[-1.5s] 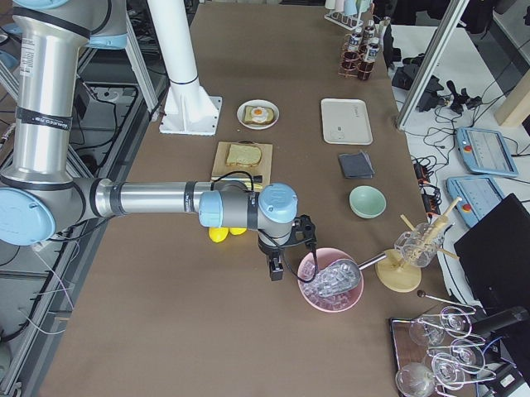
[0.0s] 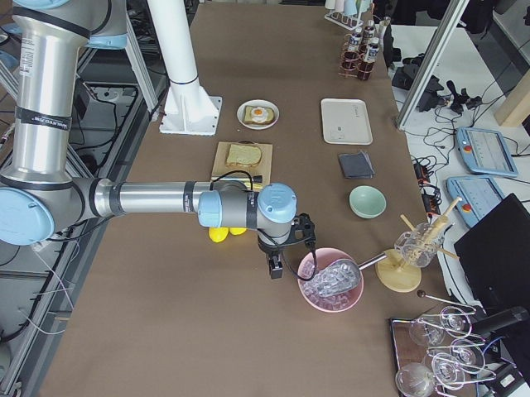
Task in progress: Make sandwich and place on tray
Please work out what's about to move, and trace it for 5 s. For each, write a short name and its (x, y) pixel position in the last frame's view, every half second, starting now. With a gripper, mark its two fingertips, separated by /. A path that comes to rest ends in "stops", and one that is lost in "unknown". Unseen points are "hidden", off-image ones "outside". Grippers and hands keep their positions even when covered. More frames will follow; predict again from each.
plain bread slice: (243, 155) hidden hidden hidden hidden (243, 155) (244, 154) (245, 153) (247, 152) (256, 136) (259, 124)
robot's right gripper: (267, 244)/(273, 272) (269, 224)/(273, 251) (273, 190)/(275, 215) (267, 164)/(265, 186) (251, 148)/(247, 166) (246, 151)/(243, 165) (246, 157)/(243, 168) (246, 160)/(244, 167) (248, 160)/(247, 161) (258, 138)/(258, 139) (260, 113)/(259, 114)

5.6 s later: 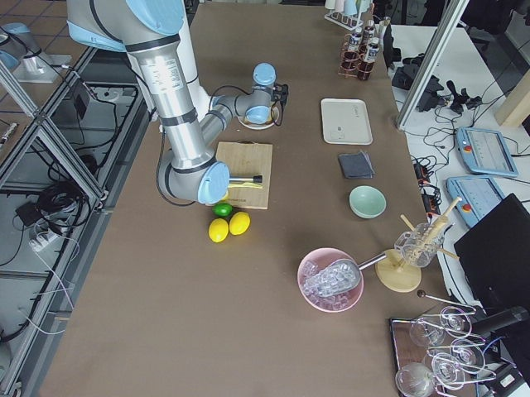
robot's left gripper: outside outside outside outside (280, 2)/(280, 7) (275, 36)/(276, 41) (268, 69)/(269, 76) (265, 88)/(266, 94) (261, 94)/(262, 100) (260, 99)/(261, 104) (259, 101)/(259, 104)
robot's right gripper: (261, 107)/(261, 108) (259, 110)/(259, 111) (258, 110)/(257, 115) (263, 109)/(260, 124) (273, 117)/(269, 136) (278, 142)/(276, 162) (276, 175)/(277, 197) (269, 188)/(271, 211) stops

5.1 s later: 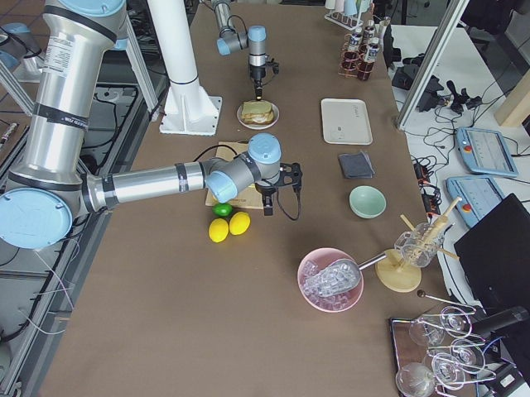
plain bread slice: (258, 108) (261, 108) (281, 103) (301, 98) (323, 101) (345, 105) (347, 108) stops
round white plate: (258, 115) (261, 114) (282, 109) (302, 104) (324, 108) (347, 111) (349, 113) stops
bread slice with fried egg: (258, 115) (263, 114) (283, 109) (304, 104) (326, 108) (348, 112) (350, 114) stops
robot's left gripper: (258, 102)/(258, 104) (257, 103)/(258, 103) (270, 95)/(270, 95) (300, 91)/(300, 91) (332, 94)/(332, 95) (344, 97)/(344, 97) (344, 99)/(345, 100) (346, 90)/(348, 94) (338, 52)/(339, 57) (320, 7)/(315, 15) outside
robot's right gripper: (268, 188)/(269, 211) (267, 187)/(268, 211) (267, 186)/(268, 210) (267, 185)/(268, 209) (268, 182)/(269, 206) (271, 182)/(271, 207) (271, 183)/(271, 207) (271, 183)/(271, 208) (273, 192)/(272, 217) (278, 213)/(281, 239) (283, 234)/(287, 262)

